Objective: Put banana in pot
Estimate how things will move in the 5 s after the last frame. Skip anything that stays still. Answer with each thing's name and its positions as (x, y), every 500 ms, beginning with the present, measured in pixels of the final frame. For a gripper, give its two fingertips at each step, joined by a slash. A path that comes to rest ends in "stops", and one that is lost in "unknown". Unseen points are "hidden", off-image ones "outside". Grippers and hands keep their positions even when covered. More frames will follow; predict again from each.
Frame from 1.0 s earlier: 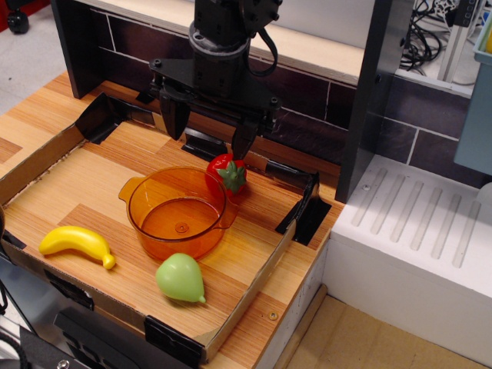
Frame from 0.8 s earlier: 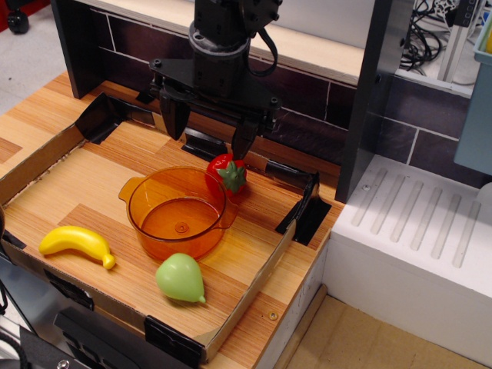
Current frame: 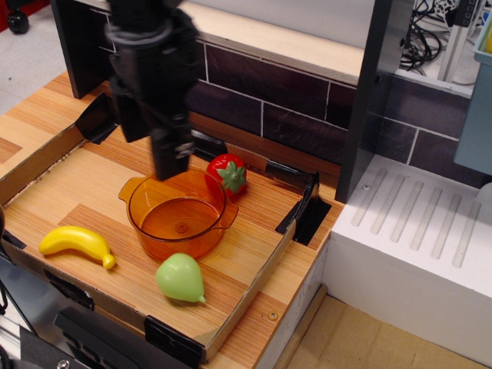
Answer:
yellow toy banana: (78, 243) (78, 243) (78, 243) (78, 243) (78, 243) (76, 237) (65, 211) (54, 168) (117, 182) (157, 199) (175, 223)
black robot gripper: (134, 141)/(170, 178) (131, 158)/(127, 201) (100, 182)/(75, 226) (90, 199)/(65, 242) (98, 223)/(75, 266) (95, 225)/(77, 255) (80, 206)/(69, 225) (70, 164)/(60, 183) (130, 178)/(123, 196) (168, 186)/(161, 208) (184, 168)/(173, 208)

